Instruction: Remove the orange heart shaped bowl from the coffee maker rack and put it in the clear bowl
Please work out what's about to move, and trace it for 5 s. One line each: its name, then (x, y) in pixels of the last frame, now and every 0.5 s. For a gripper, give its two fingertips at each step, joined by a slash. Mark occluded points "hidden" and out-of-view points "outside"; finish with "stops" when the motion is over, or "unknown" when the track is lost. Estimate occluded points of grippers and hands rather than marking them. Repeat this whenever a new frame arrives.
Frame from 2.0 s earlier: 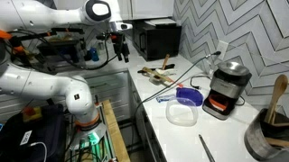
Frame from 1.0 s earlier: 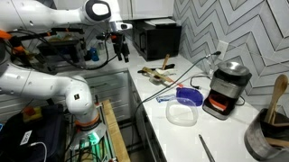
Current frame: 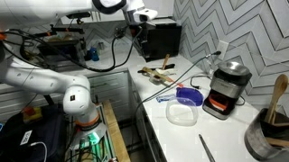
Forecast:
gripper: (149, 62)/(145, 56) (155, 65)/(151, 57) (174, 62)/(173, 51) (203, 86)/(207, 68) (208, 91)/(213, 73) (207, 122)/(217, 104) (187, 140)/(200, 122) (182, 139)/(196, 122) (191, 139)/(202, 121) (190, 131)/(197, 114) (195, 123)/(199, 106)

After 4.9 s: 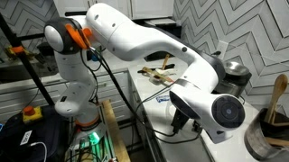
orange heart-shaped bowl: hidden (218, 103) hidden hidden hidden hidden hidden hidden hidden (199, 106) (177, 108)
gripper: (194, 125)/(199, 108) (205, 119)/(207, 102) (209, 120)/(211, 104) (210, 118)/(212, 103) (211, 113)/(212, 100) (214, 111)/(216, 99) (214, 110)/(216, 102) (217, 108)/(218, 104) (214, 110)/(214, 106) (201, 113)/(202, 109) (178, 116)/(179, 112)

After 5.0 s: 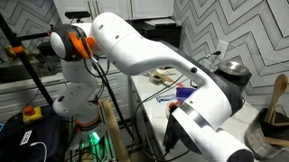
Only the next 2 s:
orange heart-shaped bowl: (177, 108) (169, 103) (170, 99) hidden hidden
gripper: (178, 116)/(179, 112) (170, 111)/(170, 106) (175, 103)/(174, 99) (178, 108)/(178, 104) (178, 111)/(178, 107)

